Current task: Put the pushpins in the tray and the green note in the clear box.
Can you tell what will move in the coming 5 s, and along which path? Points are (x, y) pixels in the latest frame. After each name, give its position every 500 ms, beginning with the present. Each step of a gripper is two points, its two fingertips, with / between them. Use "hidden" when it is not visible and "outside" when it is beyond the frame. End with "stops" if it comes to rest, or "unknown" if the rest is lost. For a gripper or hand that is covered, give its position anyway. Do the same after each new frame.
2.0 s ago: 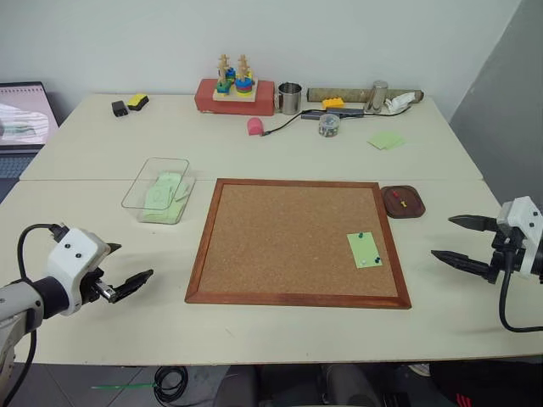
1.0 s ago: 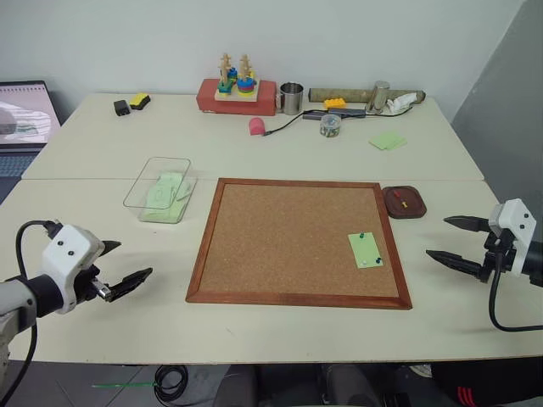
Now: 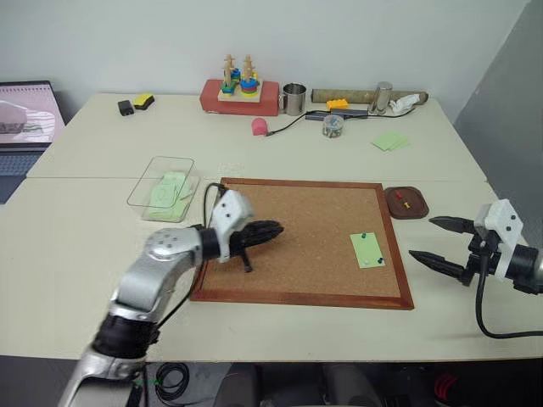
green pushpin: (363, 236) (363, 236) (363, 236) (363, 236) (363, 233) (369, 222) (397, 196) (417, 208) stops
left gripper: (283, 229)/(280, 224) (298, 234)/(296, 230) stops
right gripper: (408, 251)/(428, 220) (374, 245)/(393, 216) (362, 240)/(374, 219) (361, 236)/(366, 225) (361, 233)/(362, 229) (366, 222)/(368, 219) (395, 196)/(396, 193) (402, 202)/(416, 189) (404, 216)/(420, 190) (384, 259)/(396, 234) (378, 260)/(388, 243)

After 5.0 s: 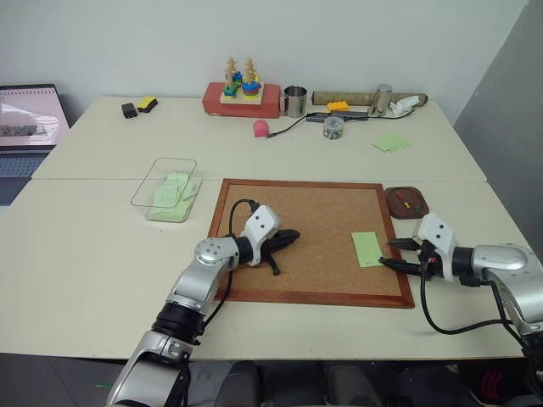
blue pushpin: (381, 260) (380, 259) (382, 246) (385, 230) hidden hidden (417, 201) stops
white pushpin: (367, 263) (367, 263) (367, 263) (367, 263) (367, 263) (367, 263) (367, 263) (367, 263) (367, 263) (366, 260) (354, 246)
green note: (367, 250) (367, 250) (367, 250) (367, 250) (367, 250) (367, 250) (367, 250) (367, 250) (367, 250) (367, 249) (357, 231)
left gripper: (300, 235)/(298, 232) (299, 235)/(297, 232) (299, 235)/(297, 232) (299, 235)/(297, 232) (300, 235)/(298, 233) (300, 236)/(299, 233) (300, 236)/(299, 233) (300, 236)/(298, 233) (300, 236)/(298, 233) (300, 236)/(298, 233) (314, 226)/(312, 225)
right gripper: (378, 260)/(388, 243) (378, 259)/(379, 256) (380, 247)/(381, 243) (383, 231)/(384, 227) (397, 212)/(403, 206) (401, 205)/(415, 194) (390, 233)/(404, 212) (363, 268)/(372, 245) (363, 264)/(367, 252) (362, 262)/(363, 258) (351, 248)/(352, 243)

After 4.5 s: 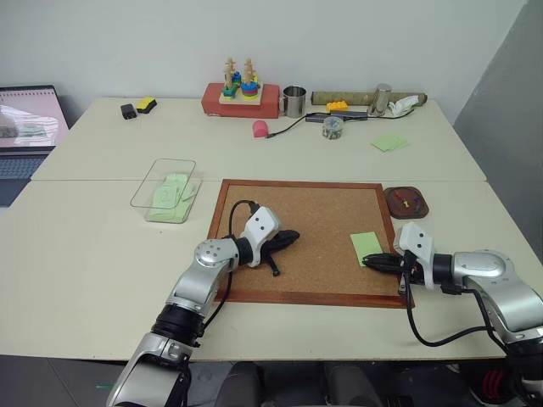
white pushpin: (366, 260) (354, 246) (343, 232) (333, 222) (327, 221) (342, 204) (372, 184) hidden (404, 201) hidden hidden
green note: (367, 249) (357, 231) (347, 213) (339, 201) (334, 202) (329, 205) (328, 205) (326, 206) (305, 203) (249, 194) (192, 186)
left gripper: (300, 236)/(298, 233) (314, 226)/(312, 225) (328, 216)/(325, 218) (338, 207)/(335, 210) (333, 205)/(331, 207) (328, 208)/(327, 210) (326, 209)/(325, 211) (324, 209)/(323, 212) (302, 204)/(301, 206) (245, 190)/(243, 192) (187, 177)/(185, 179)
right gripper: (362, 262)/(363, 258) (351, 248)/(352, 243) (340, 233)/(340, 229) (331, 224)/(331, 219) (325, 223)/(326, 219) (339, 206)/(339, 203) (385, 192)/(386, 188) (404, 202)/(410, 196) (388, 203)/(401, 188) (361, 200)/(373, 173) (333, 198)/(345, 159)

